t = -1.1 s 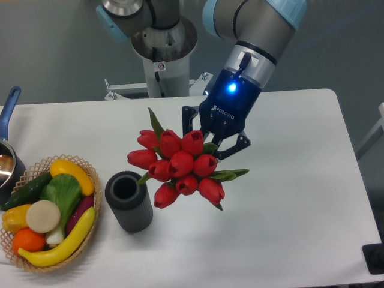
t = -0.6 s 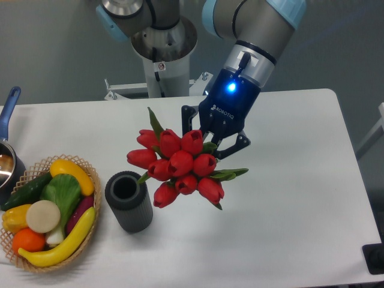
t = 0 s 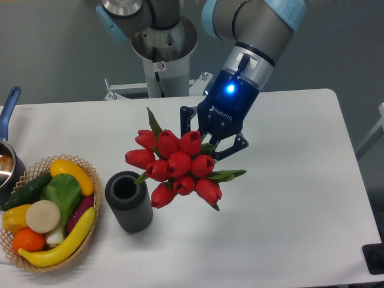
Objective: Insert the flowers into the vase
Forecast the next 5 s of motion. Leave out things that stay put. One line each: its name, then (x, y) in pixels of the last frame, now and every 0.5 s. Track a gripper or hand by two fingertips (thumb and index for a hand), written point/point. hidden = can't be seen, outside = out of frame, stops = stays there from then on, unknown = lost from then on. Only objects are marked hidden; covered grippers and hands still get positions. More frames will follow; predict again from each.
red tulip bouquet: (179, 166) (160, 171) (136, 153) (116, 125) (99, 126) (98, 137) (104, 152) (110, 165) (113, 172) (117, 173) (125, 172)
gripper: (194, 173)/(185, 168) (180, 184)/(172, 179) (148, 173)/(141, 167) (121, 152)/(116, 145) (102, 160)/(97, 152) (102, 164)/(98, 156) (106, 171)/(102, 164) (113, 184)/(109, 177) (118, 187)/(114, 180) (121, 191)/(114, 180) (132, 199)/(114, 169)

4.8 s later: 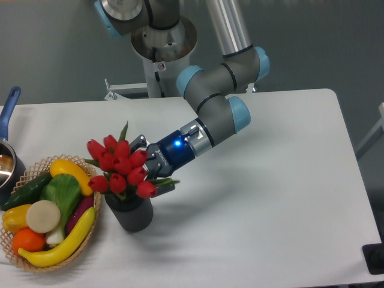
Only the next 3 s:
red tulip bouquet: (122, 173) (130, 168) (128, 166) (124, 167) (125, 167) (130, 166) (127, 164)
thin blue pen: hidden hidden hidden hidden hidden (155, 277) (150, 230)
human hand: outside outside outside outside outside (121, 287)/(140, 254) (112, 233)/(153, 206)
gripper: (126, 196)/(113, 174) (136, 201)/(117, 169) (148, 191)/(127, 161) (178, 179)/(152, 154) (236, 155)/(200, 138) (291, 135)/(248, 127) (304, 121)/(268, 113)

